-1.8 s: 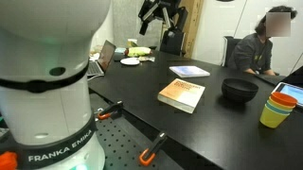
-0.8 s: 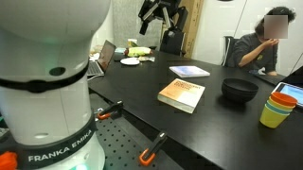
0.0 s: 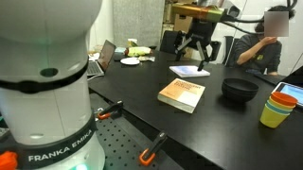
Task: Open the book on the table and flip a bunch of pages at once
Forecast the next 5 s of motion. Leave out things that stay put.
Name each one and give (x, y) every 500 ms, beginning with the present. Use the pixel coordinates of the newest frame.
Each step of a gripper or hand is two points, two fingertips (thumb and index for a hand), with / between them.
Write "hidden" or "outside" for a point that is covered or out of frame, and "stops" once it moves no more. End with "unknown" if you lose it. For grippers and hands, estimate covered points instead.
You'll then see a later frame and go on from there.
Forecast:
human hand on the left: (274, 38)/(276, 37) (243, 67)/(245, 69) (247, 71)/(249, 73) outside outside outside outside outside outside (247, 71)/(248, 72) (250, 71)/(252, 73)
gripper: (198, 70)/(178, 61) (206, 87)/(188, 76) (205, 95)/(189, 83) (205, 102)/(190, 90) (201, 105)/(188, 92) (200, 103)/(187, 91) (199, 101)/(186, 89) (199, 99)/(186, 87) (199, 94)/(186, 82) (198, 87)/(185, 75) (190, 79)/(178, 68)

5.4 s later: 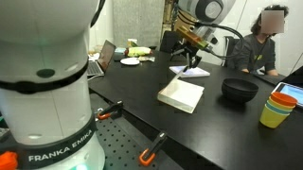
thick orange and white book: (180, 92) (179, 89) (177, 88) (173, 89) (173, 92) stops
human hand on the left: (248, 71)/(249, 73) (239, 69)/(241, 71) (236, 68)/(236, 69) (238, 68)/(239, 70) (243, 70)/(244, 71) (244, 71)/(246, 72) (240, 69)/(242, 71) outside outside outside outside
gripper: (184, 72)/(172, 62) (176, 62)/(163, 53) (167, 59)/(154, 51) (159, 59)/(146, 51) (168, 67)/(155, 58) (184, 87)/(172, 75) (193, 102)/(181, 88) (198, 110)/(187, 95) (199, 111)/(188, 96) (198, 107)/(188, 92) (196, 104)/(187, 90)

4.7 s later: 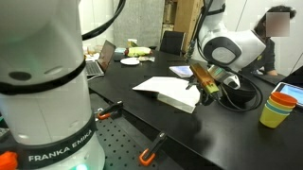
human hand on the left: outside (265, 72)/(268, 74) (272, 69)/(275, 69) (271, 74)/(276, 74) stops
gripper: (196, 105)/(187, 90) (196, 103)/(187, 88) (190, 98)/(182, 84) (186, 98)/(179, 84) (187, 96)/(176, 83) (188, 94)/(179, 86) (186, 93)/(185, 92) (183, 85)/(182, 84) (175, 75)/(173, 74) (164, 69)/(161, 69) (163, 69)/(152, 66)

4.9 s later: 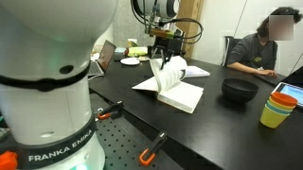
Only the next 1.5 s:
gripper: (162, 69)/(152, 66) (166, 73)/(153, 66) (160, 70)/(148, 62) (156, 72)/(145, 63)

